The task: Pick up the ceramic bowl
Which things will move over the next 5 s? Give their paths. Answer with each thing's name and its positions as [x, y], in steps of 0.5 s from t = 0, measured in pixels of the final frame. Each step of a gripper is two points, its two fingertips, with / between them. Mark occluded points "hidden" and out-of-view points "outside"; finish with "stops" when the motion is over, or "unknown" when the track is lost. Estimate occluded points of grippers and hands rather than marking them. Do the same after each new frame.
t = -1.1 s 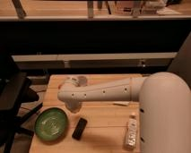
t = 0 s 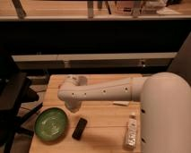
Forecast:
green ceramic bowl: [51, 124] [51, 124] [51, 124] [51, 124] [51, 124] [51, 124] [51, 124] [51, 124] [52, 125] [56, 126] [60, 123]
robot's right gripper: [75, 111]/[73, 113] [75, 111]/[73, 112] [75, 111]/[73, 113] [75, 111]/[73, 113] [77, 108]/[68, 115] [77, 105]/[62, 119] [75, 107]/[60, 122] [74, 111]/[60, 126] [73, 113]/[63, 123] [68, 115]/[67, 117] [70, 111]/[69, 112]

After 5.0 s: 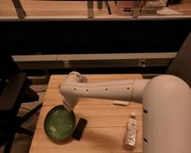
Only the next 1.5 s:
green ceramic bowl: [60, 123] [62, 121] [64, 118] [67, 114]
robot's right gripper: [70, 111]/[69, 112] [71, 108]/[70, 109] [72, 105]/[71, 106] [74, 101]/[73, 102]

